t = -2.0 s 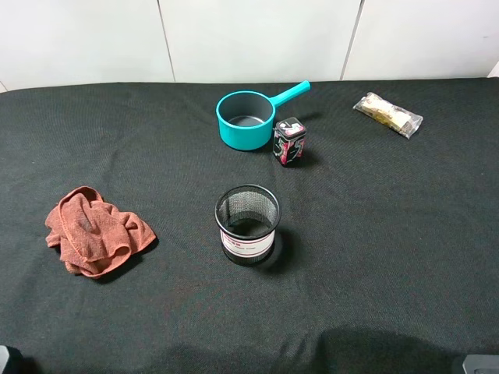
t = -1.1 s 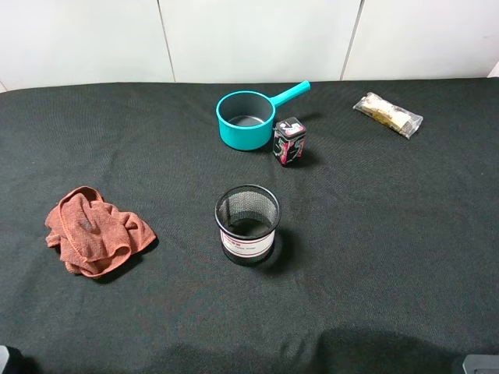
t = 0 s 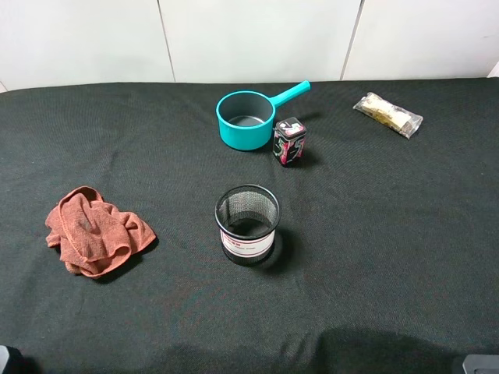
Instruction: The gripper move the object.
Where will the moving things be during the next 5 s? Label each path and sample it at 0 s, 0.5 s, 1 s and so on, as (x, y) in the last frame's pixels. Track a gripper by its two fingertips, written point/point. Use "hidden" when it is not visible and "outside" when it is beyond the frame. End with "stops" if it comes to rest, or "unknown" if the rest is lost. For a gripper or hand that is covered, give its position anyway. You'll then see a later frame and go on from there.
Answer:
black robot gripper: outside outside outside (25, 153)/(33, 146) (42, 171)/(49, 165) (71, 204)/(78, 199) (88, 225)/(96, 222) (95, 235)/(104, 234) (93, 241)/(103, 240) (92, 246)/(102, 246) (90, 246)/(97, 246)

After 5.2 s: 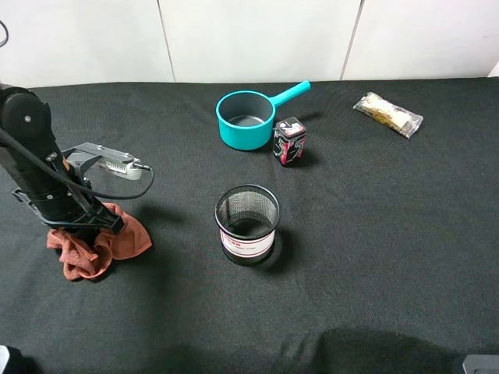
reddish-orange cloth: (96, 238) (100, 215) (92, 170) (85, 125) (97, 96) (128, 90) (152, 104) (168, 120) (179, 127) (184, 126) (186, 126)
black robot gripper: (89, 245)/(95, 245) (91, 218)/(97, 218) (84, 171)/(91, 171) (77, 123)/(84, 123) (90, 93)/(98, 93) (124, 87)/(131, 87) (150, 100)/(156, 100) (165, 115)/(171, 116) (175, 121)/(181, 122) (182, 121)/(188, 122) (183, 121)/(190, 121)

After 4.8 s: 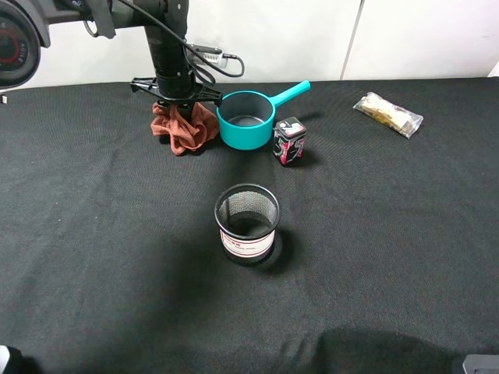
black robot gripper: (183, 121)/(189, 122) (184, 120)/(190, 121) (174, 120)/(190, 123) (161, 121)/(189, 126) (157, 125)/(194, 132) (154, 126)/(192, 133) (147, 100)/(187, 110) (124, 40)/(173, 48) (40, 67)/(100, 80) outside outside

